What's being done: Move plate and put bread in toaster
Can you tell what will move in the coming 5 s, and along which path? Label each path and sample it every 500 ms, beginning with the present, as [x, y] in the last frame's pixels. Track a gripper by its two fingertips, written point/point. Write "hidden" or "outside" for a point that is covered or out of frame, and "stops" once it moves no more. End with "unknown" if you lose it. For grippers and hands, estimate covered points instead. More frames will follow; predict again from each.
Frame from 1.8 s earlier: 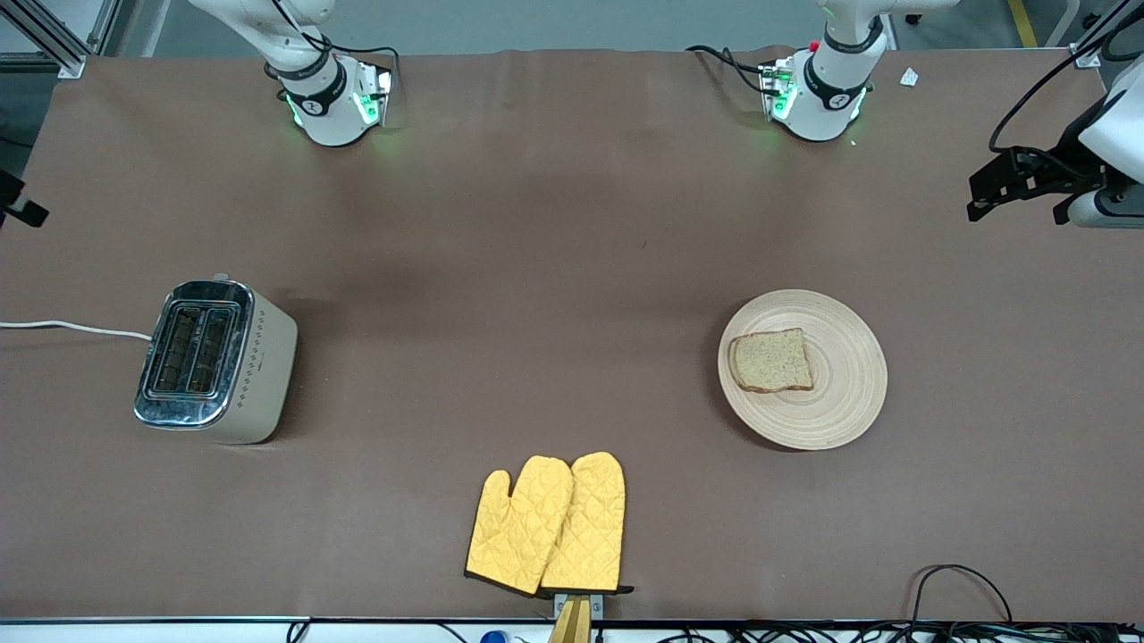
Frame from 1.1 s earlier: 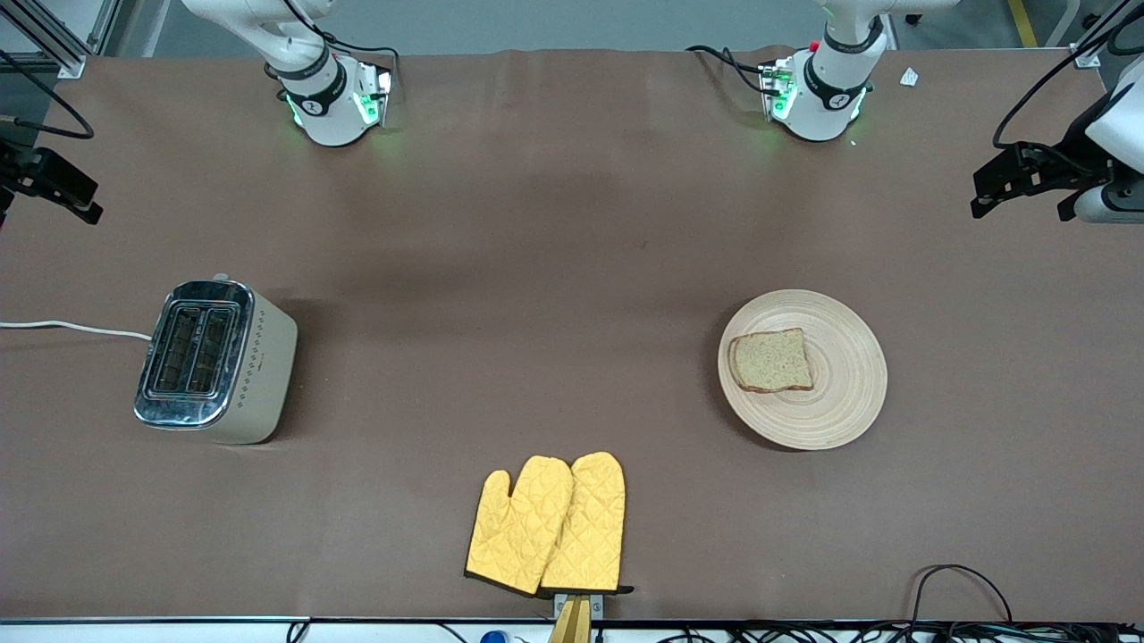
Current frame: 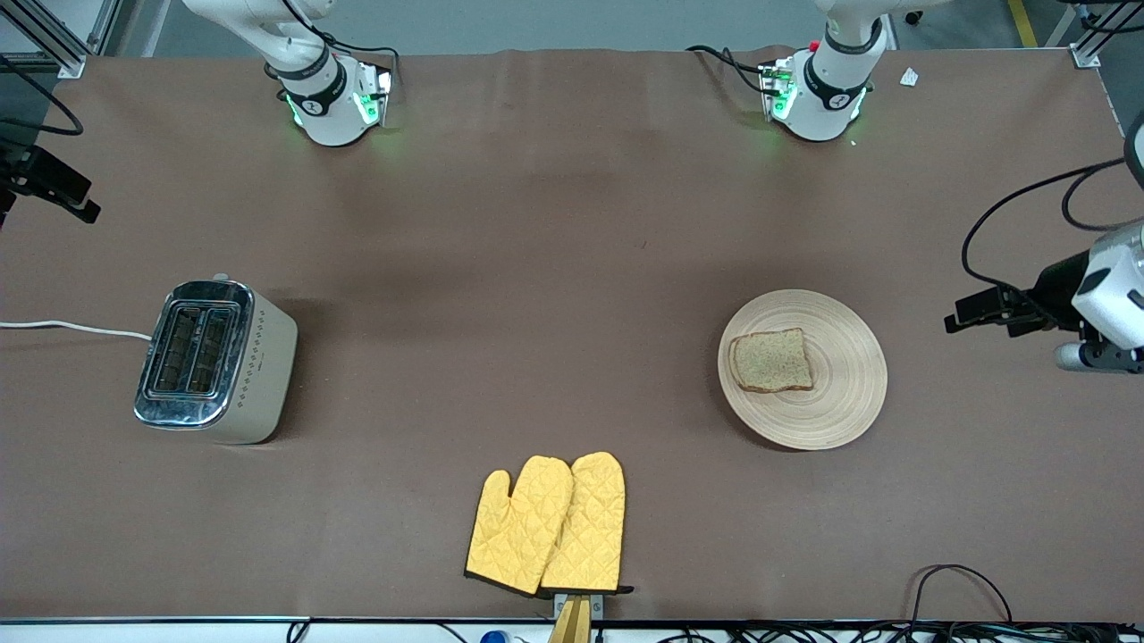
round wooden plate: [803, 370] [803, 370] [803, 370] [803, 370] [803, 370] [790, 367] [775, 364] [731, 360] [664, 353] [602, 349] [564, 345]
slice of bread: [770, 361] [770, 361] [770, 361] [770, 361] [770, 361] [758, 357] [743, 352] [700, 347] [635, 341] [573, 336] [537, 336]
robot's left gripper: [950, 327]/[1006, 331] [938, 365]/[964, 377] [904, 378]/[914, 389] [884, 384]/[890, 394] [879, 383]/[882, 390] [872, 381]/[873, 384] [869, 386]/[870, 388] [814, 385]/[814, 387] [734, 378]/[735, 380] [675, 368]/[677, 370] [628, 361]/[630, 363]

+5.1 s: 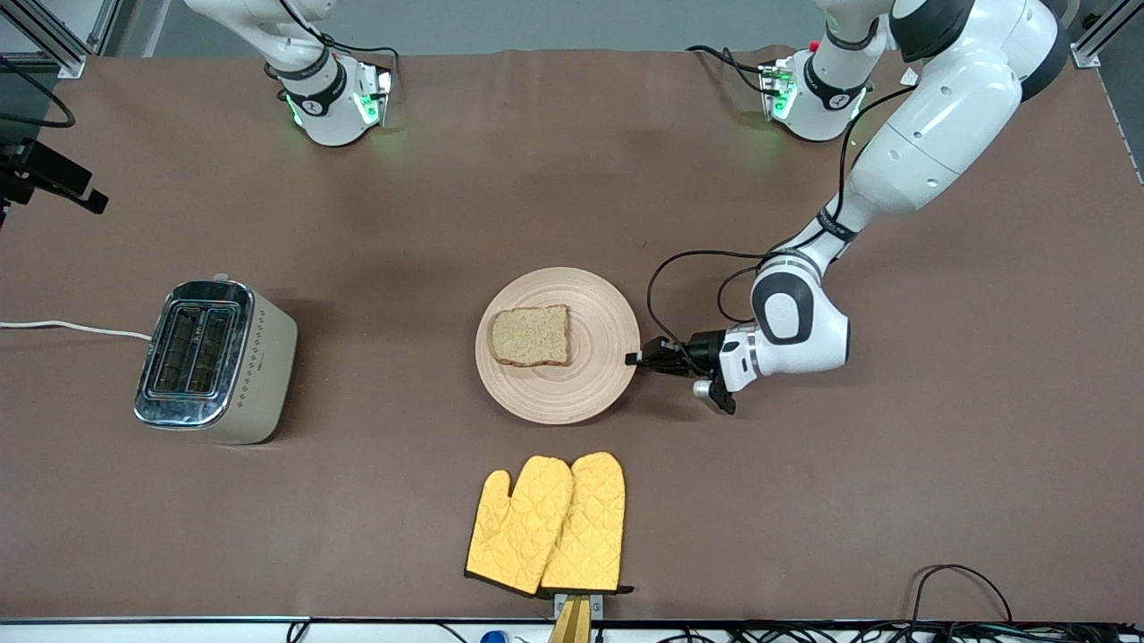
robot's left gripper: [625, 360]/[628, 362] [637, 372]/[652, 382] [762, 419]/[790, 429] [843, 401]/[889, 404] [916, 330]/[985, 331] [963, 293]/[1044, 291] [982, 233]/[1066, 227] [987, 209]/[1069, 201] [990, 207]/[1071, 199] [1000, 209]/[1078, 200] [1002, 211]/[1078, 203]
robot's right gripper: [33, 198]/[103, 207] [106, 225]/[168, 234] [215, 268]/[274, 275] [340, 316]/[392, 323] [429, 303]/[478, 310] [469, 309]/[513, 311] [474, 316]/[511, 318] [483, 325]/[514, 327] [490, 329]/[518, 331] [498, 330]/[511, 331] [500, 324]/[503, 324]

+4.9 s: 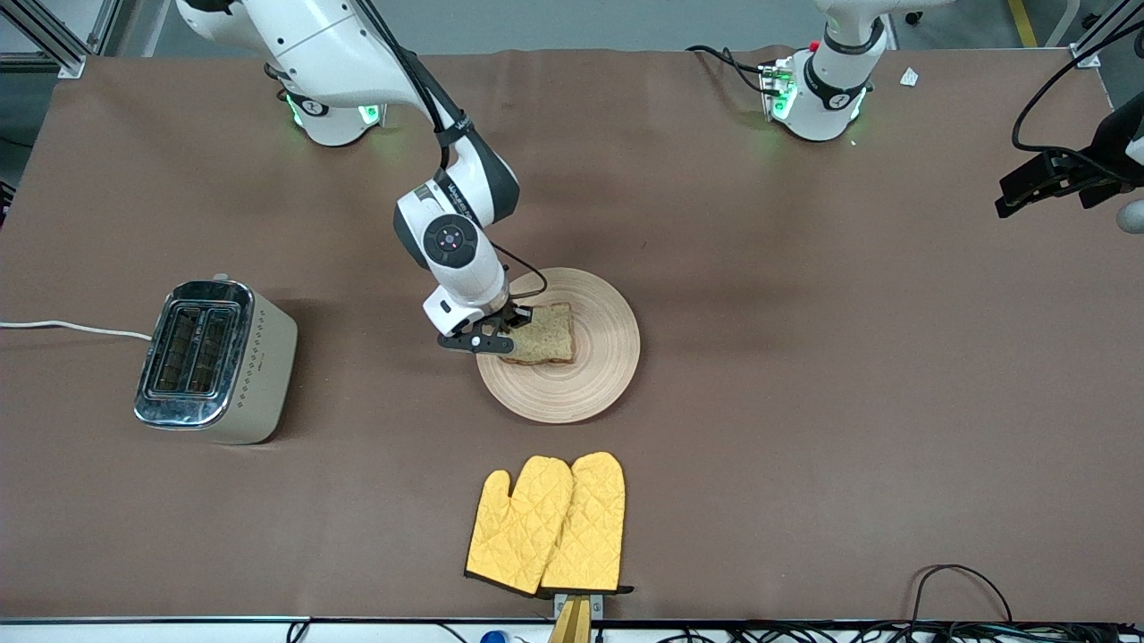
slice of bread: [534, 332] [487, 323] [362, 324] [247, 326] [176, 335] [158, 349] [161, 352] [164, 354] [166, 360] stops
robot's left gripper: [1002, 211]/[1079, 202] [1001, 212]/[1078, 203] [1000, 212]/[1076, 204] [994, 212]/[1070, 205] [989, 213]/[1065, 206] [981, 215]/[1055, 209] [975, 218]/[1047, 213] stops
robot's right gripper: [503, 328]/[506, 329] [451, 313]/[454, 314] [306, 295]/[310, 295] [202, 285]/[206, 286] [156, 305]/[160, 306] [126, 326]/[130, 327] [139, 330]/[143, 331] [140, 325]/[144, 327] [145, 332]/[148, 334] stops

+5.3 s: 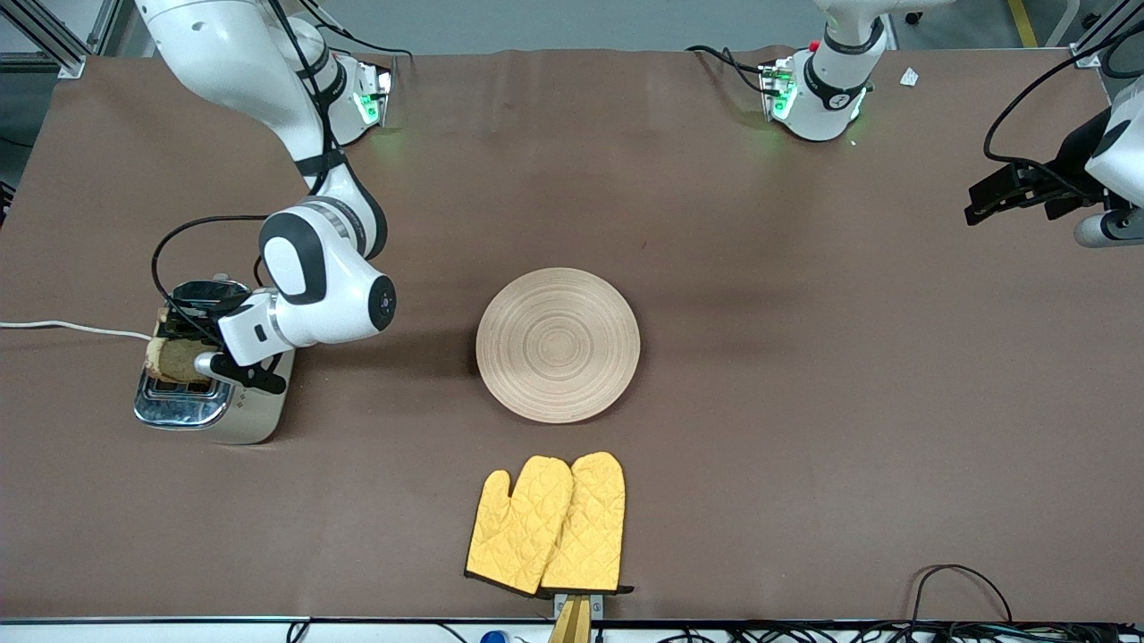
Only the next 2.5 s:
robot's right gripper: [157, 331]/[160, 333] [154, 327]/[182, 338] [175, 316]/[232, 343] [156, 275]/[216, 315] [119, 228]/[189, 260] [56, 224]/[131, 235]

